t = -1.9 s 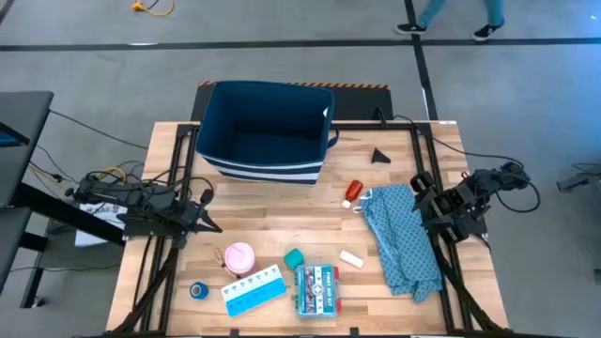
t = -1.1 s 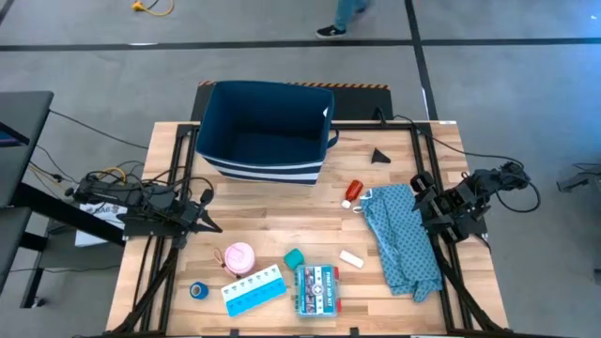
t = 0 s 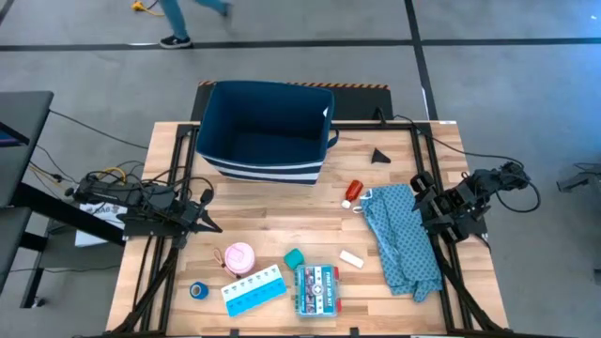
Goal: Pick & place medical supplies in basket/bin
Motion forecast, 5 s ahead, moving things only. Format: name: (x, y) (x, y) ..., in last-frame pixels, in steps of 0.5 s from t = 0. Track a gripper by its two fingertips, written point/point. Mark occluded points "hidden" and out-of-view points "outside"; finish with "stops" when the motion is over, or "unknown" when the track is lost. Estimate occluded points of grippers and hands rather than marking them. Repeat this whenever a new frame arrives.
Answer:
robot's left gripper: (221, 232)/(221, 232) (222, 230)/(222, 230) (218, 234)/(218, 234) (214, 220)/(214, 220) (215, 203)/(215, 203) (215, 176)/(215, 181) (227, 174)/(228, 184) (229, 176)/(230, 185) stops
robot's right gripper: (420, 223)/(413, 210) (420, 223)/(413, 210) (420, 223)/(413, 210) (420, 223)/(413, 210) (420, 223)/(413, 210) (420, 223)/(413, 210) (420, 213)/(414, 200) (378, 192)/(378, 178) (356, 218)/(355, 207) (362, 222)/(358, 212) (350, 210)/(345, 202)

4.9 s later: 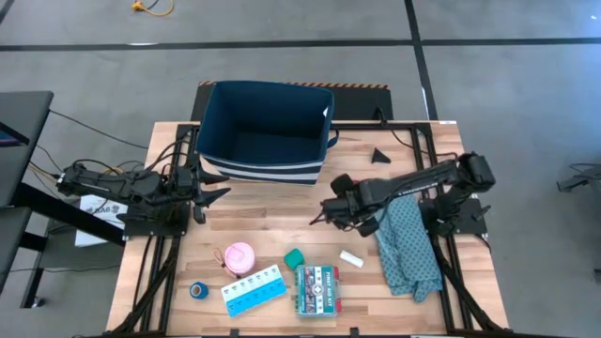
robot's right gripper: (351, 210)/(345, 201) (349, 209)/(343, 203) (342, 205)/(338, 199) (340, 204)/(335, 198) (340, 203)/(336, 197) (340, 204)/(335, 195) (348, 211)/(340, 201) (346, 210)/(338, 201) (348, 208)/(340, 198) (345, 201)/(340, 190) (345, 205)/(340, 195)

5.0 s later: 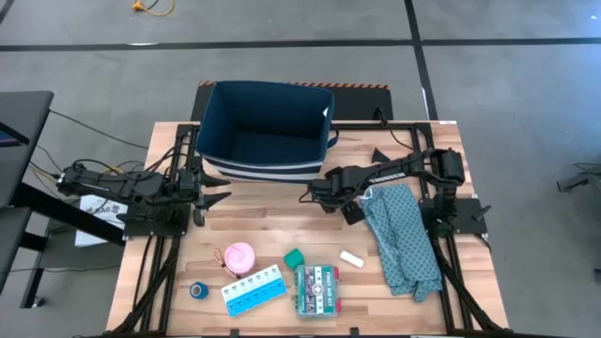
red bottle with white cap: hidden hidden hidden hidden (329, 155) (294, 99) (282, 94) (285, 125) hidden hidden hidden
robot's right gripper: (345, 205)/(340, 195) (346, 203)/(343, 197) (337, 209)/(334, 202) (332, 212)/(328, 203) (318, 172)/(316, 162) (288, 109)/(289, 98) (273, 106)/(274, 97) (282, 137)/(282, 129) (293, 158)/(294, 152) (294, 158)/(294, 150) (292, 159)/(292, 147)

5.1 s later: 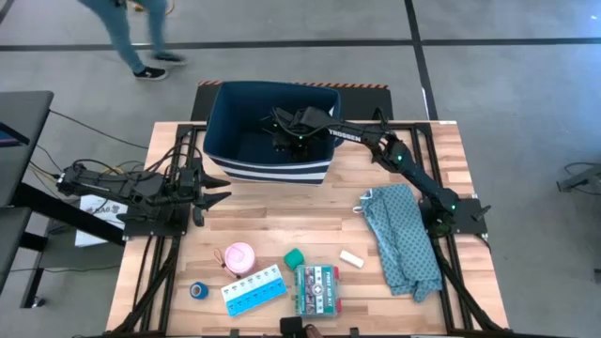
robot's left gripper: (231, 184)/(232, 192) (231, 184)/(232, 192) (231, 184)/(232, 192) (231, 184)/(232, 192) (234, 193)/(233, 201) (248, 202)/(247, 210) stops
robot's right gripper: (291, 160)/(291, 147) (296, 163)/(295, 150) (299, 145)/(298, 130) (303, 133)/(306, 115) (310, 174)/(312, 156) (325, 208)/(327, 190) (321, 250)/(324, 232) (326, 278)/(327, 260) (353, 227)/(358, 209) (354, 242)/(357, 226) (349, 238)/(355, 224)

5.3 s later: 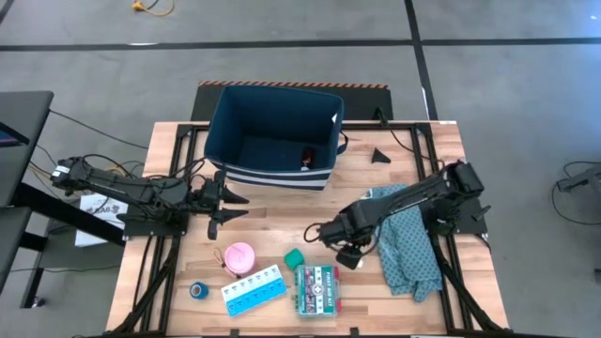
small white tube: (351, 259) hidden hidden hidden (351, 259) (351, 260) (350, 255) (348, 240) hidden (294, 139) (294, 151)
robot's right gripper: (355, 252)/(362, 239) (353, 263)/(358, 248) (352, 271)/(356, 256) (345, 267)/(348, 252) (343, 264)/(348, 251) (341, 258)/(342, 255) (339, 259)/(339, 256) (332, 214)/(333, 211) (308, 130)/(310, 127) (283, 123)/(284, 121) (285, 148)/(286, 146)

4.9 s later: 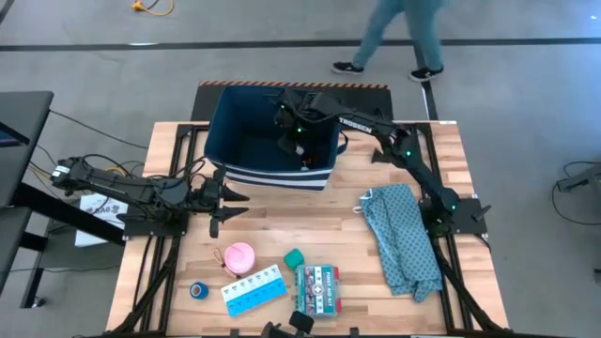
small white tube: (294, 147) (296, 156) (295, 160) (293, 163) stops
robot's left gripper: (249, 200)/(249, 208) (249, 199)/(249, 208) (249, 199)/(249, 207) (249, 200)/(249, 208) (244, 216)/(244, 223) (240, 225)/(240, 230) (236, 223)/(234, 229) (225, 220)/(228, 226) (224, 251)/(228, 257) (225, 247)/(229, 253) (227, 246)/(231, 251)
robot's right gripper: (285, 145)/(286, 143) (289, 154)/(291, 152) (286, 160)/(290, 153) (289, 167)/(293, 157) (294, 164)/(298, 155) (295, 151)/(299, 141) (299, 159)/(301, 148) (304, 168)/(305, 156) (297, 171)/(297, 158) stops

